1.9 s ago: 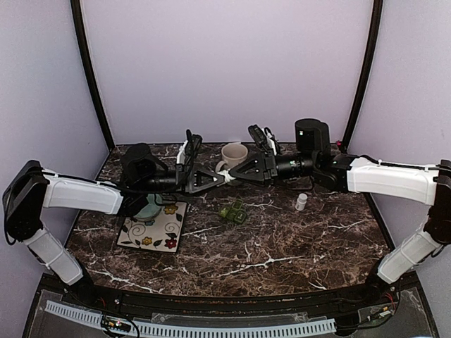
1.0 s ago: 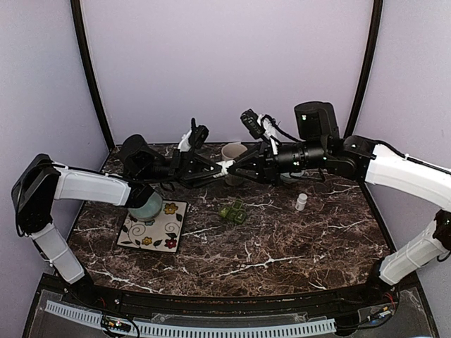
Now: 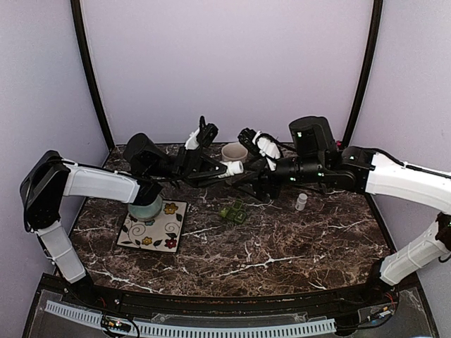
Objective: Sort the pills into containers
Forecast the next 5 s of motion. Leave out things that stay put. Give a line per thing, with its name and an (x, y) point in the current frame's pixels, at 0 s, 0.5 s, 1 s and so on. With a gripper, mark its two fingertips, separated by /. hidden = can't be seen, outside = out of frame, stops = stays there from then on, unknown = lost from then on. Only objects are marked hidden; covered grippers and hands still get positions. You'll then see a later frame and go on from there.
white pill bottle: (231, 169) (223, 161) (222, 170) (223, 171) (224, 171) (225, 169) (225, 167) stops
white bottle cap: (239, 167) (231, 160) (230, 169) (231, 170) (232, 170) (233, 168) (233, 166) (233, 163) stops
robot's left gripper: (229, 174)/(225, 170) (222, 166)/(218, 164) (221, 174)/(219, 173) (221, 176)/(219, 176) (223, 174)/(222, 173) (224, 174)/(223, 174) (223, 171)/(222, 171) stops
robot's right gripper: (233, 186)/(244, 167) (249, 171)/(260, 164) (243, 156)/(249, 162) (237, 160)/(240, 170) (234, 164)/(237, 174) (233, 166)/(235, 174) (232, 165)/(234, 170) (235, 163)/(237, 164) (237, 163)/(239, 160) (238, 165)/(240, 161) (240, 171)/(246, 163)

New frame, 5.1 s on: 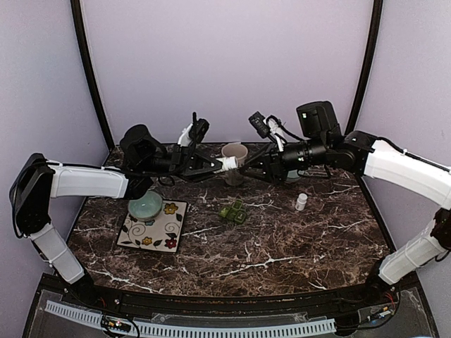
white pill bottle: (226, 164) (226, 164) (228, 164) (230, 161) (230, 165) (230, 164) (230, 163) (230, 163) (231, 160) (231, 154) (232, 153)
white bottle cap: (234, 163) (234, 163) (235, 163) (237, 160) (238, 164) (238, 163) (239, 163) (238, 162) (239, 159) (240, 153) (245, 151)
robot's left gripper: (224, 169)/(221, 166) (224, 168)/(222, 167) (225, 170)/(224, 170) (227, 164)/(226, 165) (228, 167)/(228, 168) (228, 167)/(228, 168) (228, 167)/(228, 168) (229, 167)/(229, 168) (230, 164)/(229, 163) (232, 160)/(230, 157) (230, 158)/(227, 155)
robot's right gripper: (240, 171)/(246, 164) (250, 158)/(257, 161) (248, 147)/(251, 159) (241, 153)/(244, 166) (239, 149)/(242, 162) (240, 151)/(242, 164) (239, 156)/(242, 168) (237, 160)/(239, 167) (237, 157)/(239, 161) (242, 153)/(243, 152) (245, 155)/(247, 152)

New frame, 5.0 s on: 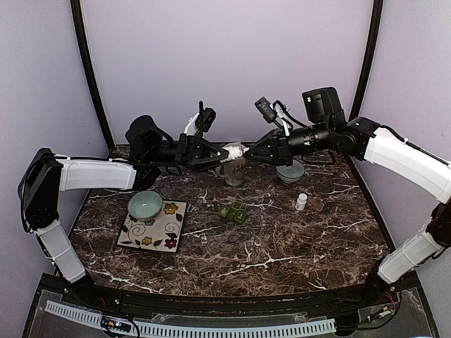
white pill bottle: (232, 153) (229, 159) (225, 172) (227, 184) (227, 198) (225, 203) (224, 205) (224, 207) (225, 210) (224, 212) (225, 214)
white bottle cap: (246, 151) (250, 153) (257, 156) (263, 159) (268, 163) stops
robot's left gripper: (230, 158)/(227, 155) (229, 162)/(226, 159) (223, 178)/(222, 176) (226, 188)/(226, 186) (225, 201)/(227, 200) (224, 206)/(227, 204) (223, 208)/(226, 206) (222, 210)/(225, 208) (224, 213)/(228, 211) stops
robot's right gripper: (246, 156)/(248, 152) (250, 154)/(252, 151) (255, 160)/(259, 157) (261, 163)/(265, 161) (266, 166)/(271, 164) stops

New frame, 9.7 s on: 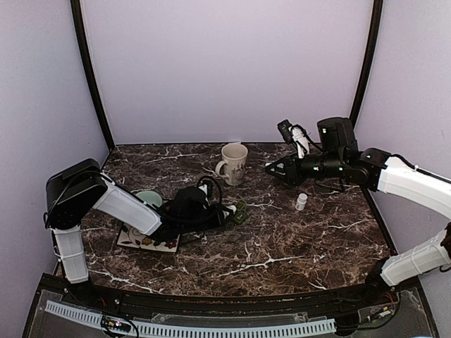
white pill bottle: (228, 211) (223, 215) (223, 202) (223, 184) (223, 176) (226, 175) stops
white bottle cap: (268, 166) (268, 167) (265, 156) (262, 137) (258, 135) (249, 154) (244, 160) (240, 164) (237, 167) stops
robot's left gripper: (226, 214)/(232, 212) (221, 218)/(226, 217) (222, 208)/(226, 207) (220, 185)/(220, 184) (223, 182)/(220, 181) (224, 180)/(220, 178) (227, 178)/(222, 176) stops
robot's right gripper: (267, 169)/(271, 167) (267, 169)/(271, 167) (262, 160)/(266, 158) (262, 139)/(265, 138) (258, 138)/(261, 137) (248, 159)/(251, 157) (243, 164)/(246, 163) (239, 170)/(242, 168) stops

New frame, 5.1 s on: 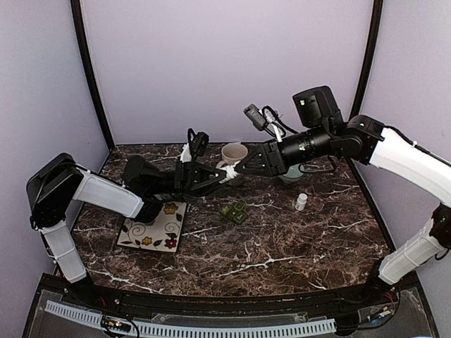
white pill bottle: (228, 173) (228, 172) (228, 171) (227, 169) (228, 168) (229, 166) (232, 162) (231, 165) (230, 168) (229, 171) (228, 174)
white bottle cap: (236, 168) (236, 168) (236, 168) (236, 166) (235, 165) (237, 164) (240, 159) (240, 162) (240, 166) (239, 169) (238, 171)
robot's left gripper: (230, 178)/(225, 175) (230, 177)/(225, 174) (231, 177)/(226, 174) (231, 175)/(226, 173) (232, 172)/(228, 171) (233, 171)/(229, 170) (234, 164)/(232, 164) (233, 160)/(233, 163) (231, 164)/(234, 170) (229, 171)/(234, 179) (227, 172)/(232, 181)
robot's right gripper: (237, 169)/(240, 167) (237, 169)/(239, 167) (237, 170)/(239, 168) (236, 168)/(238, 167) (235, 166)/(238, 165) (235, 165)/(239, 165) (238, 158)/(241, 161) (238, 154)/(240, 159) (237, 159)/(240, 165) (236, 167)/(239, 173) (235, 168)/(238, 174)

